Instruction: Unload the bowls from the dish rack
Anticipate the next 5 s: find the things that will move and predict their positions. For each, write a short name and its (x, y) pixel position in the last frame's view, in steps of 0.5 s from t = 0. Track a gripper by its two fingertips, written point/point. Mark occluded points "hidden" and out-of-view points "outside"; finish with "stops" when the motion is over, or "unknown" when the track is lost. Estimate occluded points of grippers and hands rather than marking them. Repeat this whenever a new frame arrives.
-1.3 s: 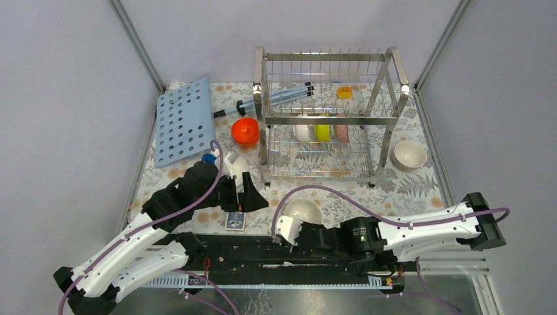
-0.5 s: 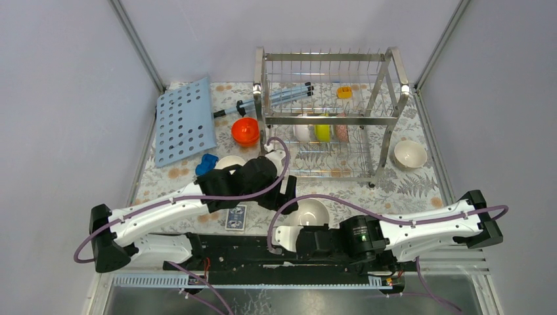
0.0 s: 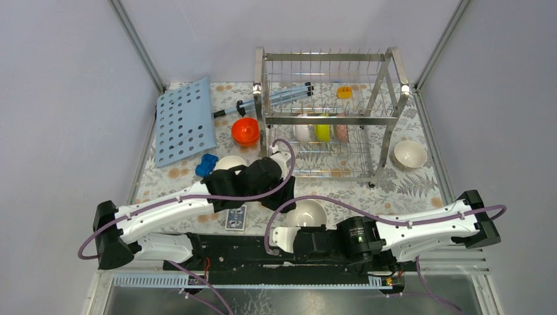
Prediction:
cream bowl: (305, 217) (303, 214) (300, 212) (296, 208) (288, 203) (284, 202) (282, 202) (284, 207) (301, 159) (319, 109) (390, 54)
robot's left gripper: (285, 201)/(296, 206) (292, 210)/(294, 211) (290, 212)/(290, 212) (284, 206)/(284, 206) (276, 201)/(276, 201) (272, 201)/(272, 201) (271, 201)/(272, 201) (265, 200)/(278, 200) (261, 181)/(279, 180) (227, 175)/(247, 169) (220, 175)/(241, 168)
robot's right gripper: (303, 238)/(303, 235) (301, 237)/(301, 235) (296, 241)/(297, 232) (284, 255)/(294, 224) (280, 225)/(303, 208) (300, 194)/(318, 193) (296, 197)/(304, 196) (299, 199)/(301, 198) (307, 178)/(310, 176) (336, 96)/(341, 95) (417, 51)/(423, 51)

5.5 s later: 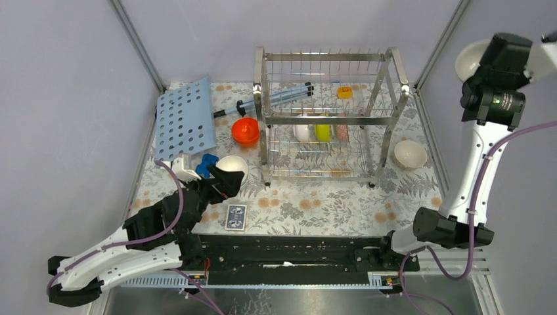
cream bowl: (480, 64) (425, 133) (413, 142) (413, 145) (411, 149) stops
robot's left gripper: (222, 178)/(243, 172) (227, 183)/(247, 177) (234, 191)/(254, 185) (234, 193)/(253, 187) (234, 194)/(254, 188) (235, 195)/(255, 189) stops
robot's right gripper: (498, 77)/(500, 81) (437, 146)/(439, 149) (422, 152)/(423, 155) (423, 157)/(424, 160) (420, 160)/(422, 162) (420, 161)/(422, 163) (418, 157)/(423, 164) (418, 153)/(426, 164) (421, 156)/(428, 165) (422, 163)/(424, 166) (422, 153)/(431, 165)

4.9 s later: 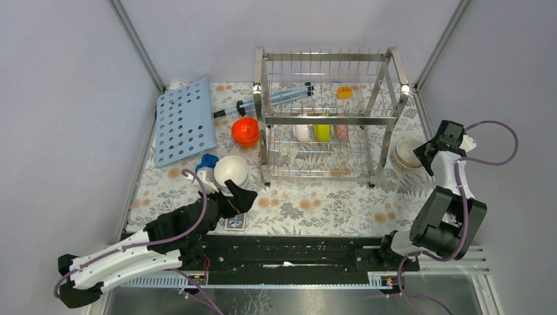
metal dish rack: (328, 117) (328, 117) (328, 117) (328, 117) (328, 117) (321, 112) (319, 109) stops
robot's left gripper: (237, 197)/(256, 192) (229, 183)/(250, 180) (222, 169)/(247, 169) (237, 158)/(264, 160) (244, 146)/(266, 144) (255, 135)/(263, 134) (254, 128)/(261, 127) (254, 129)/(264, 127) (250, 132)/(265, 130) (238, 128)/(258, 123) (245, 132)/(262, 129)
robot's right gripper: (420, 156)/(429, 169) (433, 75)/(444, 89) (385, 134)/(396, 138) (357, 168)/(367, 171) (361, 165)/(371, 168) (361, 167)/(373, 169) (360, 168)/(373, 168) (359, 149)/(373, 147) (373, 149)/(391, 150) (371, 163)/(392, 170) (362, 155)/(381, 163)

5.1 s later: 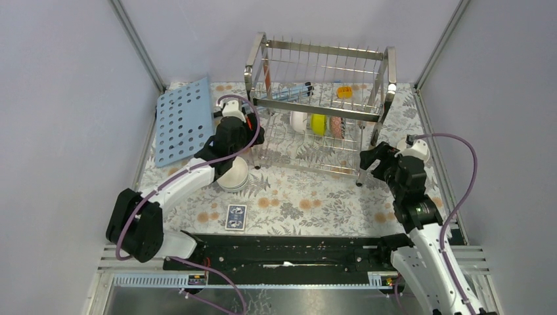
metal dish rack: (319, 108) (324, 109) (329, 111) (337, 111) (342, 111) (344, 111) (343, 111) (343, 111) (343, 111) (343, 111) (338, 109)
small white bowl: (299, 120) (304, 121) (309, 122) (317, 122) (325, 121) stops
lime green bowl: (319, 123) (324, 125) (328, 128) (336, 129) (342, 130) (345, 131) (345, 132) (346, 132) (346, 132) (346, 132) (340, 134)
pink patterned bowl: (337, 125) (342, 129) (347, 134) (354, 137) (358, 140) (360, 142) (360, 142) (360, 143) (360, 143) (360, 143) (354, 146)
robot's left gripper: (247, 132)/(263, 129) (254, 126)/(266, 124) (261, 123)/(272, 121) (268, 114)/(280, 112) (275, 105)/(288, 103) (275, 104)/(293, 99) (253, 107)/(271, 101) (300, 167)/(317, 182) (337, 175)/(353, 195) (352, 176)/(364, 189) (348, 183)/(352, 187)
robot's right gripper: (362, 153)/(381, 160) (365, 151)/(373, 154) (364, 164)/(372, 167) (362, 169)/(368, 172) (357, 174)/(362, 176) (349, 178)/(355, 180) (348, 168)/(364, 174) (367, 180)/(387, 186) (373, 187)/(392, 194) stops

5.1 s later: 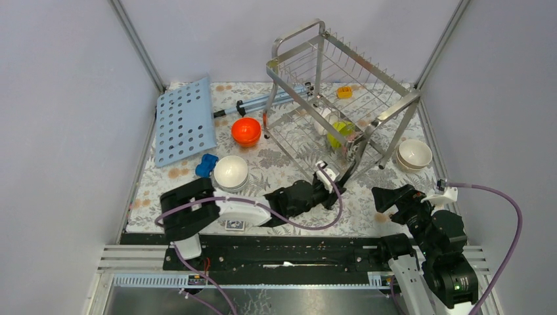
metal dish rack: (338, 109) (322, 108) (315, 109) (312, 110) (308, 111) (306, 111) (306, 111) (309, 110) (323, 114) (337, 112) (340, 111)
small white bowl: (327, 121) (319, 121) (314, 123) (311, 125) (309, 126) (308, 127) (307, 127) (308, 127) (323, 132) (341, 131) (347, 130)
lime green bowl: (339, 134) (326, 137) (321, 139) (318, 141) (315, 143) (314, 144) (313, 144) (315, 144) (327, 148) (340, 148) (343, 147)
pink patterned bowl: (353, 146) (336, 151) (329, 154) (325, 156) (322, 158) (320, 159) (319, 159) (320, 159) (331, 164) (340, 164) (339, 163)
orange bowl: (245, 131) (245, 131) (242, 132) (240, 132) (238, 132) (238, 132) (236, 133) stops
robot's left gripper: (342, 183)/(346, 187) (304, 183)/(308, 187) (283, 184)/(288, 187) (279, 185)/(284, 188) (279, 185)/(284, 188) (278, 185)/(283, 188) (273, 187)/(278, 190) (277, 186)/(282, 189) (284, 190)/(289, 193) (283, 174)/(288, 176) (278, 165)/(282, 165)
robot's right gripper: (374, 187)/(393, 195) (378, 181)/(396, 189) (361, 164)/(379, 170) (351, 151)/(362, 153) (354, 154)/(360, 154) (353, 162)/(368, 161) (346, 153)/(357, 152) (354, 149)/(356, 148) (361, 159)/(365, 158) (364, 165)/(369, 164) (355, 168)/(362, 166)

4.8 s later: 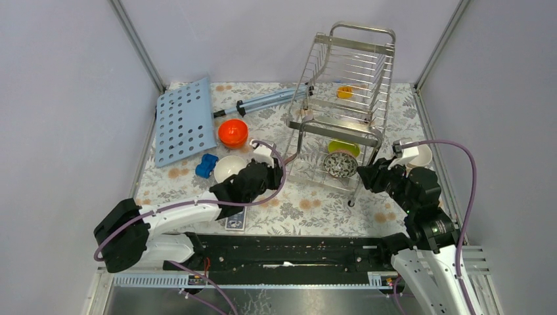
metal dish rack: (340, 111) (340, 110) (340, 109) (339, 108) (337, 106) (335, 105) (331, 104) (327, 106) (324, 109) (330, 112) (339, 115)
small white bowl: (347, 130) (347, 130) (347, 130) (346, 130) (346, 131) (346, 132) (343, 133) (340, 135) (337, 137) (341, 142) (347, 148)
lime green bowl: (344, 147) (343, 146) (341, 146) (340, 145) (338, 145) (336, 145) (332, 144) (327, 146) (322, 148) (324, 151) (327, 154)
pink patterned bowl: (340, 164) (338, 162) (335, 160) (333, 158) (328, 157) (324, 156) (319, 155) (313, 157) (308, 159) stops
robot's left gripper: (279, 169)/(283, 170) (275, 157)/(278, 158) (264, 157)/(284, 160) (305, 187)/(320, 206) (340, 163)/(357, 179) (349, 164)/(353, 167) (327, 162)/(330, 164) (307, 166)/(310, 168) (301, 167)/(304, 169) (299, 166)/(301, 168) (291, 161)/(294, 163)
robot's right gripper: (358, 167)/(365, 166) (347, 166)/(354, 164) (338, 165)/(350, 163) (349, 181)/(370, 178) (375, 188)/(397, 187) (378, 175)/(400, 181) (379, 141)/(401, 152) (377, 116)/(399, 126) (377, 102)/(392, 107) (385, 105)/(390, 106) (399, 127)/(405, 129)

